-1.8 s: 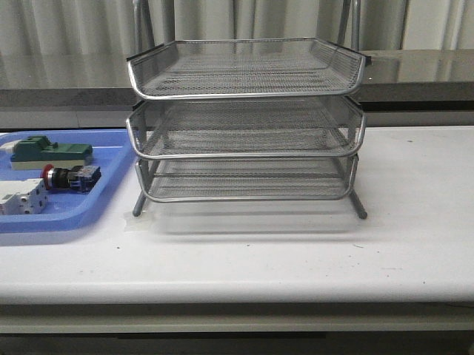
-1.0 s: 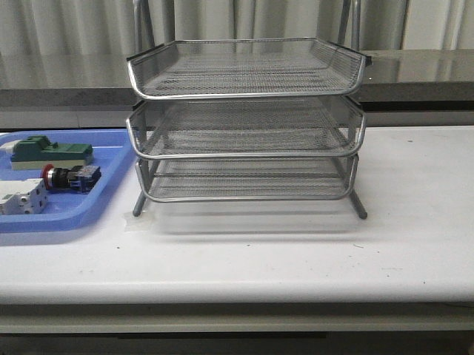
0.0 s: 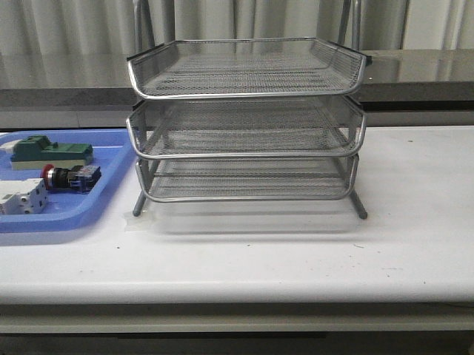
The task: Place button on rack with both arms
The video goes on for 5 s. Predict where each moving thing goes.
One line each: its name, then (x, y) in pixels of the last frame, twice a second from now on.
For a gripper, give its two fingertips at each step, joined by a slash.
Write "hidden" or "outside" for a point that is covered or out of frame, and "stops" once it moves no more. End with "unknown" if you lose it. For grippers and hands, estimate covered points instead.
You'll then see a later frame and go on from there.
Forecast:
silver wire mesh tray: (246, 127) (246, 127) (246, 127) (246, 127) (246, 127) (246, 127) (246, 127) (246, 127) (248, 138) (251, 152) (253, 166)
robot's right gripper: outside outside (402, 122)/(438, 146) (380, 119)/(414, 141) (379, 119)/(413, 141) (352, 99)/(381, 123) (344, 127)/(372, 151) (327, 138)/(353, 160) (325, 147)/(338, 159) (345, 196)/(359, 209) (380, 231)/(396, 247)

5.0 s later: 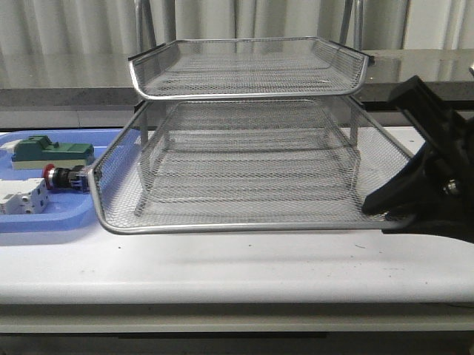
robot's right gripper: (380, 231)/(396, 247) (406, 208)/(456, 242) (431, 115)/outside outside outside outside stops

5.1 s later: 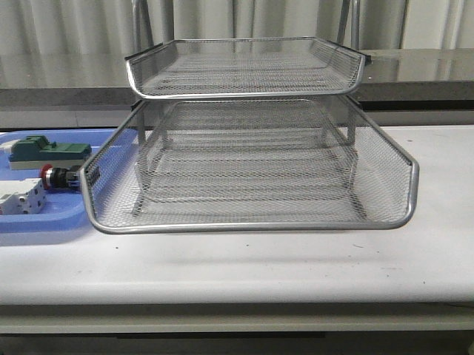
red-capped push button switch: (71, 178) (71, 178) (71, 178) (71, 178) (71, 178) (71, 178) (71, 178) (71, 178) (70, 159) (68, 127) (61, 91)
robot's left gripper: outside outside outside (31, 77)/(59, 89) (57, 135)/(70, 151) (70, 161)/(77, 180) (75, 175)/(81, 193) (75, 176)/(81, 192) (76, 178)/(80, 188) (83, 139)/(87, 149) (65, 84)/(72, 94)

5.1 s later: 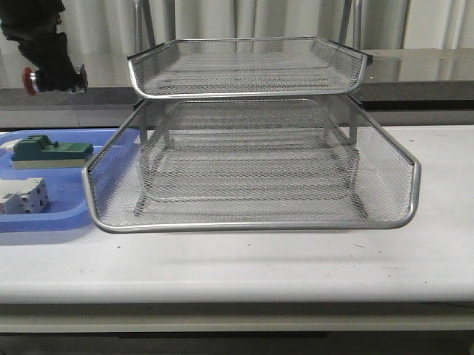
red-capped push button switch: (55, 80) (16, 53) (105, 50) (227, 118) (234, 158) stops
robot's left gripper: (59, 74)/(66, 83) (16, 46)/(21, 56) (119, 39)/(119, 52) (249, 105)/(253, 123) (259, 141)/(267, 165) (256, 119)/(271, 146) (210, 50)/(233, 66) (10, 7)/(38, 14) outside outside outside

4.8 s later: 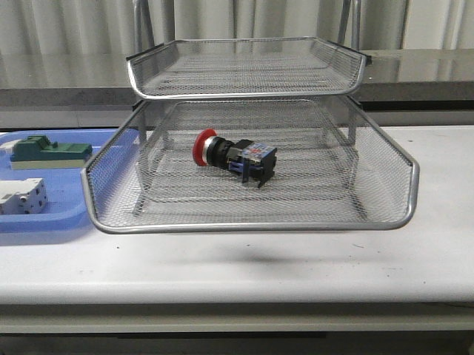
red-capped push button switch: (235, 157) (235, 157) (235, 157) (235, 157) (235, 157) (235, 157) (235, 157) (235, 153) (236, 141) (236, 128) (237, 120)
silver wire mesh tray: (250, 166) (250, 166) (250, 166) (250, 166) (250, 166) (250, 166) (250, 166) (249, 162) (248, 149) (247, 136) (246, 129)
robot's right gripper: outside outside outside outside (453, 68)/(453, 68) (352, 217)/(352, 217) (311, 270)/(311, 270) (301, 274)/(301, 274) (301, 243)/(301, 243) (288, 192)/(288, 192) (288, 195)/(288, 195)

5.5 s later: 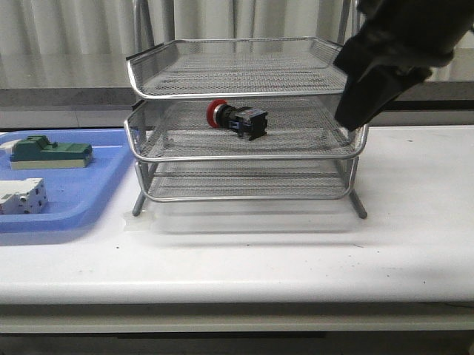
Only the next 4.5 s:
robot's right gripper: (346, 121)/(346, 121) (473, 53)/(473, 53) outside outside outside outside outside outside stops

